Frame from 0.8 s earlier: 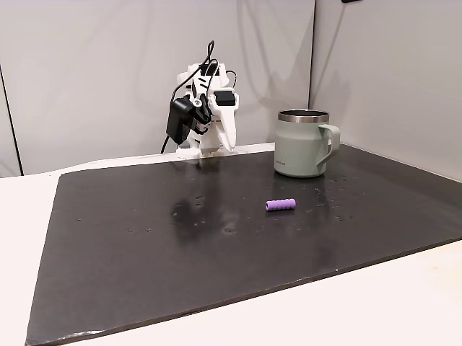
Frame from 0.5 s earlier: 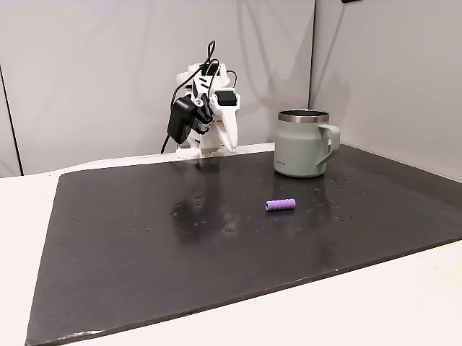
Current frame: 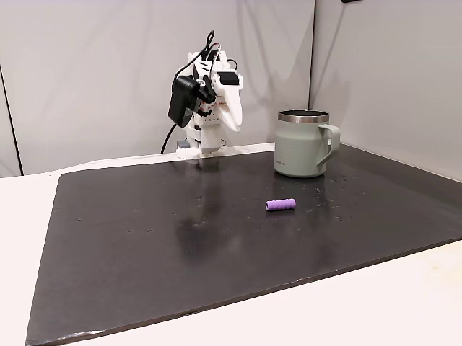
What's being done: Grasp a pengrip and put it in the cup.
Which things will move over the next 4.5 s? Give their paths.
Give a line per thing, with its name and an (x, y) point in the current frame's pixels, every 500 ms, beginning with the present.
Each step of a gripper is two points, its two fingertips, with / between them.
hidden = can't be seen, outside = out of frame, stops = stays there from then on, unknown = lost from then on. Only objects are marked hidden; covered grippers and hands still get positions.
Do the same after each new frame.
purple pen grip: (281, 205) (281, 205) (281, 205) (281, 205) (281, 205) (281, 205) (278, 194) (287, 159) (300, 120) (308, 96)
white robot gripper: (239, 126)/(237, 130) (255, 112)/(252, 115) (265, 130)/(263, 131) (274, 158)/(271, 157) (283, 187)/(277, 182) (284, 209)/(278, 201) (280, 199)/(276, 192) (290, 163)/(284, 158) (305, 122)/(296, 119) (313, 97)/(303, 96)

